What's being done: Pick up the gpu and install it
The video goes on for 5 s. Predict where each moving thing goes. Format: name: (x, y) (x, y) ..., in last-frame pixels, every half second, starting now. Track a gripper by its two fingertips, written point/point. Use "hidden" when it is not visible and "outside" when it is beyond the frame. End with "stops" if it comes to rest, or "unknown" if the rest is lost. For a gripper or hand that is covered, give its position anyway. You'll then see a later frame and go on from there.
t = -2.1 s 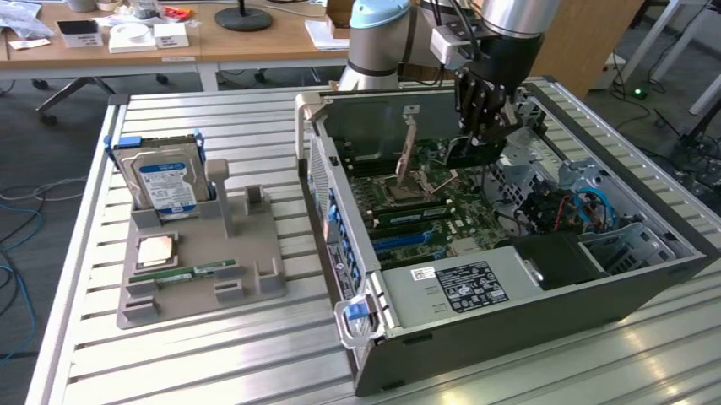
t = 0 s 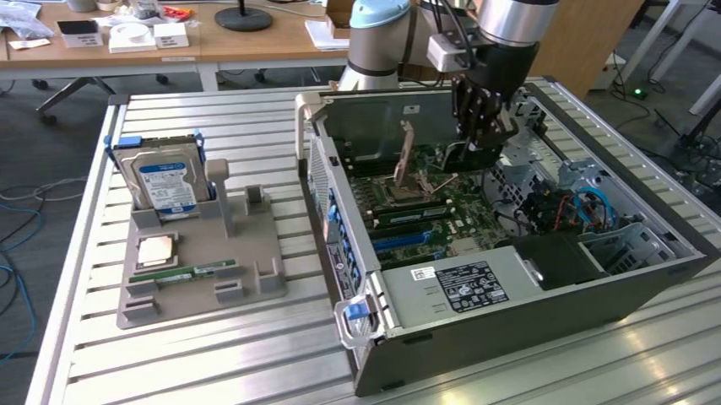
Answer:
graphics card with metal bracket: (446, 155) (445, 157) (444, 159) (443, 161) (442, 161) (441, 161) (440, 161) (437, 162) (435, 162) stops
gripper: (461, 150)/(466, 157) (460, 152)/(465, 159) (458, 154)/(463, 162) (458, 155)/(462, 162) (458, 155)/(462, 163) (457, 155)/(462, 163) (455, 156)/(459, 163) (450, 156)/(455, 164) stops

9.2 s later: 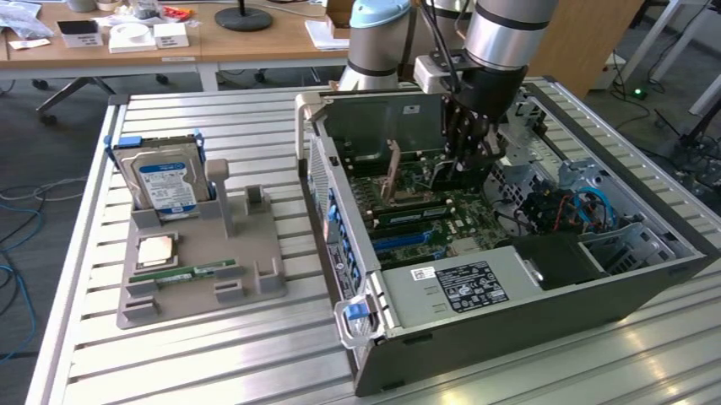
graphics card with metal bracket: (434, 174) (434, 175) (434, 176) (434, 177) (434, 178) (433, 179) (432, 182) (432, 183) (431, 185) stops

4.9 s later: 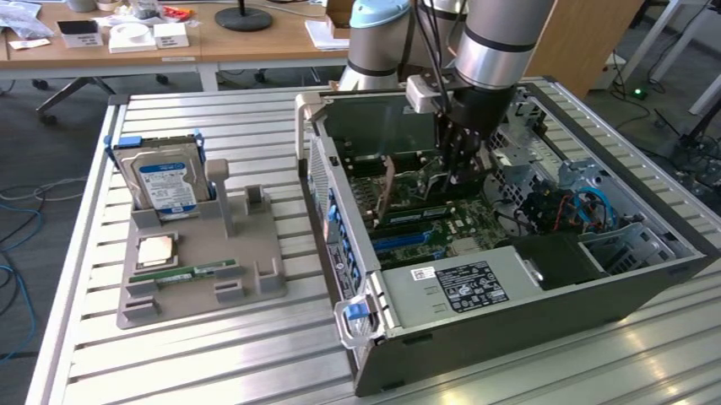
graphics card with metal bracket: (429, 189) (429, 192) (429, 194) (428, 196) (427, 197) (427, 199) (425, 201) (423, 203) stops
gripper: (444, 181)/(448, 189) (445, 184)/(449, 192) (445, 186)/(449, 194) (444, 187)/(448, 195) (443, 188)/(448, 196) (443, 189)/(447, 197) (441, 191)/(446, 199) (440, 193)/(444, 201) (438, 195)/(442, 203) stops

